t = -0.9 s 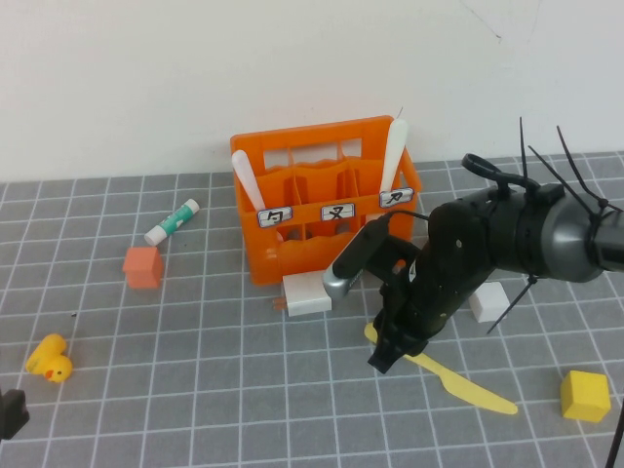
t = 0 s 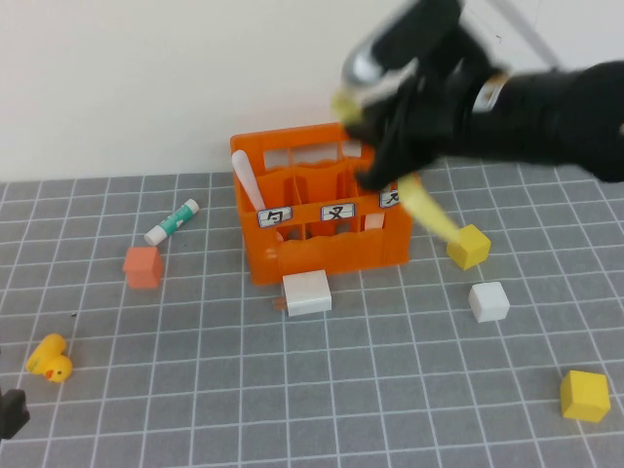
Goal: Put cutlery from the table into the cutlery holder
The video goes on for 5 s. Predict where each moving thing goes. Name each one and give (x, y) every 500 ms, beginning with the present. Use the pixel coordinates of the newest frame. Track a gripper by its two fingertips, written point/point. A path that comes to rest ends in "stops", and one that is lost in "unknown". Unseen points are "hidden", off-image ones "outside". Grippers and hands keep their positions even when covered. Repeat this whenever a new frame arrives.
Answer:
yellow plastic knife: (398, 171) (386, 116) (374, 79) (363, 114) (358, 148) (361, 164) (365, 179) (367, 185) stops
robot's left gripper: outside (2, 341)/(2, 341) (3, 341)/(3, 341) (5, 341)/(5, 341) (5, 341)/(5, 341) (5, 340)/(5, 340) outside outside outside outside outside
robot's right gripper: (349, 129)/(363, 115) outside (359, 20)/(378, 14) (346, 76)/(364, 70) (336, 101)/(358, 93) (334, 61)/(358, 51) (441, 22)/(441, 22) outside outside outside outside

